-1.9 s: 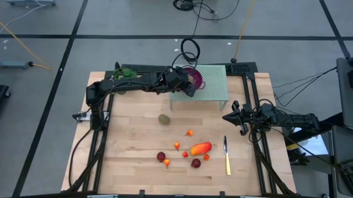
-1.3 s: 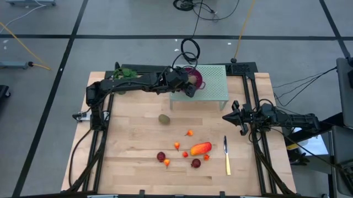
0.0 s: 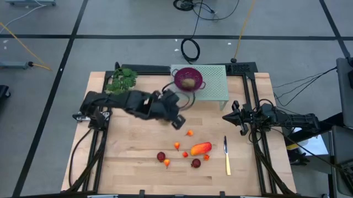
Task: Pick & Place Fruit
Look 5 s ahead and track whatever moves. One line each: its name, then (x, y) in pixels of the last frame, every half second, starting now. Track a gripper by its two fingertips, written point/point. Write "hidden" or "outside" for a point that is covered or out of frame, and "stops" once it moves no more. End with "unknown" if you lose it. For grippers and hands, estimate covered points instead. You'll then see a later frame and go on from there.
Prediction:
robot's left gripper: (179, 107)/(179, 108) (174, 126)/(174, 126) (173, 123)/(173, 124) (172, 122)/(173, 122) (162, 129)/(163, 130) (162, 124)/(162, 124) (160, 119)/(160, 120) (162, 120)/(162, 122) (166, 116)/(165, 124) (167, 115)/(166, 124) (167, 112)/(165, 125)

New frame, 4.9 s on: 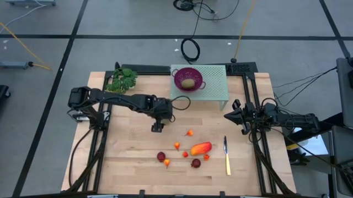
brown kiwi: (164, 119) (164, 119) (164, 119) hidden hidden hidden hidden hidden hidden (184, 81) (188, 75)
robot's left gripper: (167, 113)/(165, 125) (168, 112)/(166, 124) (168, 112)/(165, 124) (167, 114)/(165, 126) (165, 114)/(162, 126) (165, 114)/(162, 126) (164, 116)/(163, 123) (164, 113)/(163, 120) (166, 105)/(167, 114) (179, 88)/(184, 94) (185, 72)/(191, 76)

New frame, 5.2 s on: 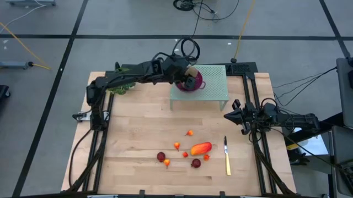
robot's left gripper: (188, 74)/(195, 78) (186, 72)/(191, 78) (186, 71)/(191, 78) (187, 75)/(191, 82) (188, 74)/(192, 81) (187, 74)/(192, 81) (186, 69)/(191, 79) (178, 66)/(184, 75) (177, 84)/(179, 87) (180, 94)/(180, 95) (177, 111)/(177, 111)

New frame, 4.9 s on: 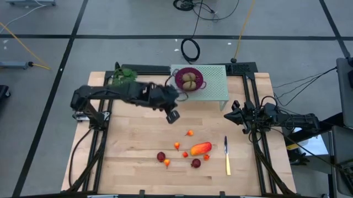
robot's left gripper: (178, 105)/(178, 105) (173, 126)/(173, 126) (165, 142)/(165, 142) (162, 156)/(162, 156) (162, 152)/(163, 152) (159, 155)/(167, 156) (155, 155)/(168, 157) (154, 156)/(167, 157) (152, 154)/(164, 155) (153, 154)/(165, 155) (155, 156)/(165, 156)

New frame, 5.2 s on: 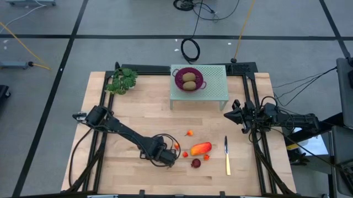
dark red round fruit: hidden hidden hidden hidden hidden hidden hidden hidden (185, 99) (180, 80) (181, 77)
robot's left gripper: (155, 156)/(165, 156) (155, 158)/(164, 159) (156, 158)/(165, 159) (157, 158)/(164, 158) (157, 158)/(164, 159) (161, 153)/(168, 153) (170, 133)/(177, 133) (184, 117)/(190, 119) (185, 95)/(190, 99) (182, 80)/(186, 83) (182, 76)/(186, 79)

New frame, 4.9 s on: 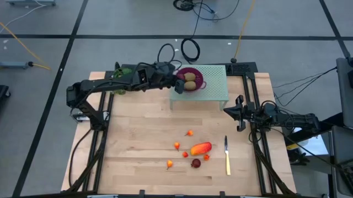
robot's left gripper: (181, 77)/(186, 80) (185, 75)/(190, 79) (183, 77)/(188, 81) (182, 78)/(187, 82) (181, 77)/(188, 82) (179, 69)/(187, 74) (175, 88)/(180, 93) (180, 96)/(180, 96) (184, 99)/(184, 100) (187, 112)/(187, 112) (170, 116)/(170, 116)
robot's right gripper: (224, 111)/(224, 111) (224, 111)/(224, 111) (224, 111)/(224, 111) (224, 111)/(224, 111) (224, 111)/(224, 111) (224, 111)/(224, 111) (224, 111)/(224, 111) (224, 111)/(224, 111) (224, 113)/(224, 113) (225, 115)/(225, 115) (218, 117)/(218, 117)

